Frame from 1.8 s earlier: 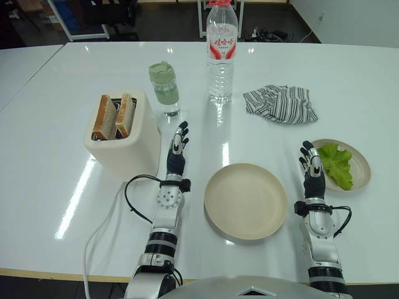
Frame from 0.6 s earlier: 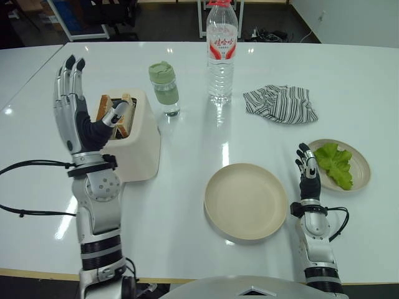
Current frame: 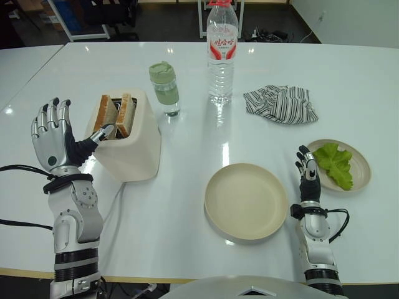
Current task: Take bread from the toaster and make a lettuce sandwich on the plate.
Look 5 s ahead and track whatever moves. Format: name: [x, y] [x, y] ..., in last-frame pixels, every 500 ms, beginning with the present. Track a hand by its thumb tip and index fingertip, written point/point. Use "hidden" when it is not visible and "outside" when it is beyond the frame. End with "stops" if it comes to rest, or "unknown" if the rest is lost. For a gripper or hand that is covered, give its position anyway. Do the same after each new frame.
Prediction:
slice of bread: [107, 123] [107, 123] [109, 117] [78, 87] [135, 85] [224, 153] [248, 199] [250, 203] stops
left robot hand: [112, 126]/[68, 101] [109, 132]/[88, 118] [107, 126]/[96, 115] [68, 90]/[57, 79] [103, 81]/[98, 70] [196, 142]/[197, 135] [231, 183]/[230, 177] [246, 195]/[236, 156] [196, 162]/[204, 132] [186, 152]/[202, 129] [188, 151]/[205, 129]
right robot hand: [311, 159]/[302, 146] [311, 161]/[302, 148] [311, 161]/[302, 148] [311, 162]/[301, 149] [310, 162]/[300, 150] [312, 162]/[304, 150] [314, 161]/[305, 150] [314, 161]/[305, 149] [337, 148]/[366, 104] [323, 165]/[345, 136] [319, 171]/[335, 152]

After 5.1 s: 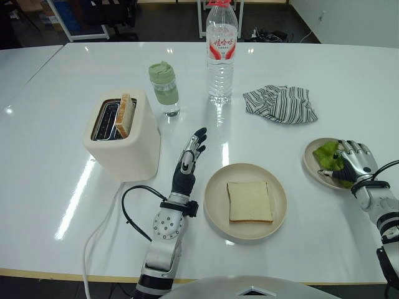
green lettuce leaf: [335, 162] [335, 161] [335, 161] [338, 158] [337, 153] [310, 158] [269, 172] [245, 184] [246, 190] [246, 196] [247, 200]
left robot hand: [189, 151]/[205, 129] [193, 157]/[209, 135] [195, 158]/[211, 136] [196, 160]/[212, 137] [196, 160]/[212, 138] [196, 160]/[212, 138] [196, 160]/[211, 138] stops
right robot hand: [319, 172]/[335, 154] [320, 171]/[337, 156] [324, 168]/[344, 151] [332, 167]/[343, 154] [335, 162]/[339, 152] [311, 164]/[312, 154] [271, 176]/[270, 164] [248, 190]/[245, 178] [251, 198]/[248, 185] [255, 204]/[252, 186] [267, 198]/[271, 155]

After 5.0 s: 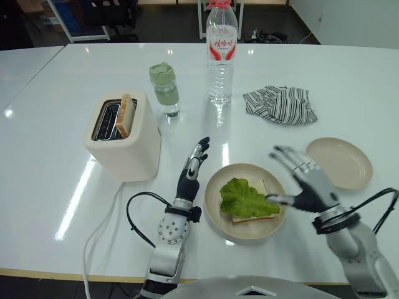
slice of bread: [127, 121] [127, 121] [118, 110] [108, 97] [98, 84] [199, 147] [230, 171] [238, 176] [245, 180] [248, 188] [251, 191]
left robot hand: [195, 158]/[208, 138] [146, 130]/[115, 101] [121, 109]/[87, 84] [101, 89]/[75, 70] [82, 69]/[62, 57] [176, 123]/[165, 117] [214, 149]/[208, 147] [222, 155]/[215, 153] [229, 159]/[223, 156] [235, 169]/[228, 166] [238, 173]/[229, 168]
right robot hand: [267, 198]/[271, 155] [335, 162]/[318, 130] [344, 157]/[324, 128] [337, 159]/[319, 132] [330, 162]/[314, 136] [329, 160]/[313, 136] [325, 161]/[311, 139] [323, 162]/[309, 140] [315, 165]/[304, 141] [285, 185]/[283, 151] [257, 233]/[256, 191]

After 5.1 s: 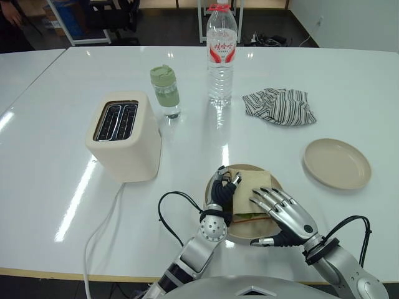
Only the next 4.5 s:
slice of bread: [251, 201] [251, 201] [250, 199] [250, 199] [250, 199] [250, 199] [250, 174] [247, 154] stops
slice of bread: [251, 192] [249, 193] [246, 193] [248, 191] [249, 190] [249, 190] [249, 165] [248, 145] stops
green lettuce leaf: [247, 201] [247, 201] [246, 199] [246, 198] [246, 198] [246, 198] [245, 173] [244, 152] stops
large beige plate: [246, 201] [246, 201] [246, 201] [246, 201] [246, 201] [246, 201] [245, 174] [244, 152] stops
left robot hand: [239, 174]/[229, 169] [248, 174]/[228, 170] [235, 159]/[199, 92] [195, 155]/[189, 109] [177, 187]/[182, 169] [189, 229]/[194, 217] [208, 206]/[211, 193] [211, 175]/[215, 157] [198, 138]/[210, 104] [161, 119]/[173, 98]
right robot hand: [251, 243]/[250, 199] [250, 245]/[246, 202] [248, 243]/[244, 201] [249, 233]/[248, 184] [297, 235]/[294, 212] [293, 254]/[288, 241] [267, 216]/[269, 207] [269, 184]/[270, 169] [317, 160]/[303, 124] [319, 140]/[303, 121]

